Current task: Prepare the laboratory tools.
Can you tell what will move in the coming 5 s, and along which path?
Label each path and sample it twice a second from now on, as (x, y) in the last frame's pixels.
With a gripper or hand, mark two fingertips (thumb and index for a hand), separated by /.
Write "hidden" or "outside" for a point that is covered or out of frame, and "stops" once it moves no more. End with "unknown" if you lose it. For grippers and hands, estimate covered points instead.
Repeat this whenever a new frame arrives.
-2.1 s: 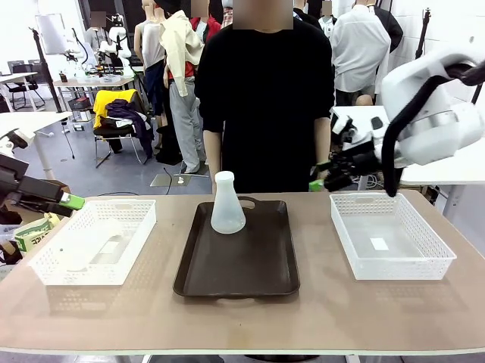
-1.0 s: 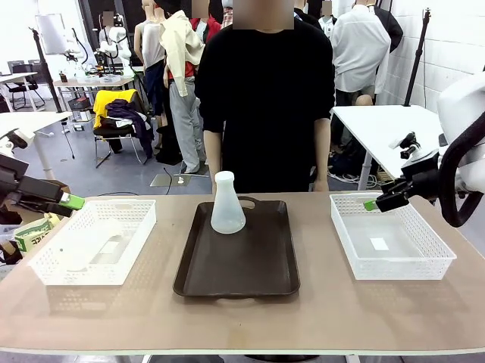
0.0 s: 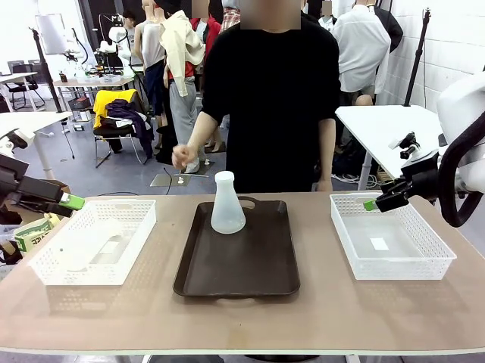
hand on the left: (180, 161)/(175, 165) (161, 160)/(145, 167) (156, 174)/(137, 188) (156, 173)/(137, 187) (157, 172)/(138, 186) (158, 172)/(140, 187) (159, 172)/(141, 187) (160, 173)/(143, 187) (161, 173)/(145, 188) (165, 175)/(151, 190) (184, 184)/(174, 196)
hand on the right: (318, 197)/(321, 207) (327, 197)/(330, 206) (333, 196)/(336, 206) (329, 196)/(332, 206) (321, 197)/(324, 207) stops
robot's left gripper: (82, 205)/(73, 212) (82, 205)/(72, 212) (82, 206)/(72, 212) (82, 206)/(72, 212) (93, 191)/(73, 193) (103, 213)/(79, 204) (117, 220)/(96, 210) (121, 229)/(101, 219) (123, 234)/(103, 225) (121, 235)/(105, 228) (118, 235)/(105, 230)

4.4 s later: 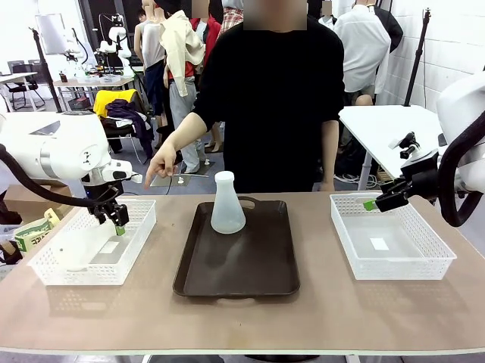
large translucent conical flask: (85, 245) (84, 245) (84, 244) (83, 244) (83, 244) (79, 233) (75, 222) (69, 198) (55, 185) stops
hand on the left: (161, 173)/(146, 188) (180, 182)/(169, 195) (199, 190)/(192, 201) (215, 198)/(211, 207) (221, 202)/(216, 211) (221, 202)/(216, 211) (221, 202)/(216, 211) (222, 201)/(217, 210) (228, 196)/(224, 206) (233, 192)/(230, 202) (235, 190)/(231, 201)
hand on the right: (320, 198)/(323, 208) (318, 198)/(321, 208) (317, 198)/(320, 208) (316, 198)/(319, 208) (314, 197)/(318, 207) (313, 196)/(317, 205) (312, 194)/(316, 203) (314, 172)/(314, 177) (311, 134)/(306, 131) (286, 168)/(284, 180) (273, 188)/(273, 211)
robot's left gripper: (122, 235)/(104, 227) (118, 235)/(105, 230) (119, 236)/(106, 231) (119, 236)/(106, 231) (119, 236)/(106, 231) (120, 229)/(107, 223) (112, 203)/(98, 196) (107, 174)/(94, 168) (87, 152)/(75, 144) (92, 159)/(81, 150) (91, 157)/(80, 148)

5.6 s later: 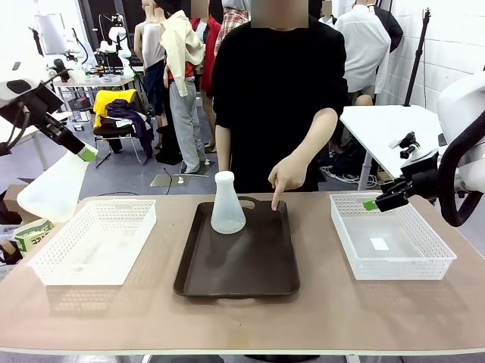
large translucent conical flask: (56, 188) (107, 166) (160, 160) (203, 189) (211, 197) (212, 211) (227, 228) (233, 234) (234, 233) (235, 231) (233, 240)
hand on the left: (230, 192)/(226, 203) (228, 193)/(224, 203) (227, 193)/(223, 203) (225, 193)/(222, 204) (224, 194)/(220, 205) (224, 195)/(220, 205) (224, 195)/(220, 206) (222, 198)/(218, 207) (220, 201)/(216, 210) (218, 203)/(214, 213) (214, 205)/(211, 214)
hand on the right: (273, 188)/(274, 209) (276, 185)/(277, 207) (276, 184)/(277, 206) (275, 184)/(275, 206) (272, 183)/(272, 205) (273, 183)/(273, 205) (274, 185)/(274, 208) (282, 188)/(283, 209) (294, 193)/(296, 208) (307, 198)/(310, 208) (302, 199)/(305, 209)
robot's left gripper: (93, 157)/(82, 148) (138, 134)/(132, 123) (178, 124)/(175, 113) (220, 162)/(221, 148) (225, 167)/(225, 154) (224, 187)/(226, 173) (234, 201)/(235, 184) (240, 208)/(240, 191) (241, 206)/(240, 192) (240, 210)/(239, 196) (239, 217)/(237, 199)

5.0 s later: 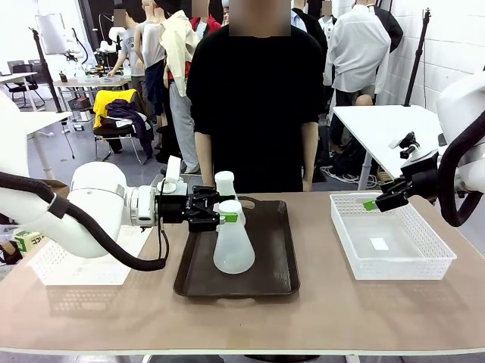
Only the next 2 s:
robot's left gripper: (239, 217)/(237, 199) (233, 227)/(232, 203) (228, 231)/(227, 206) stops

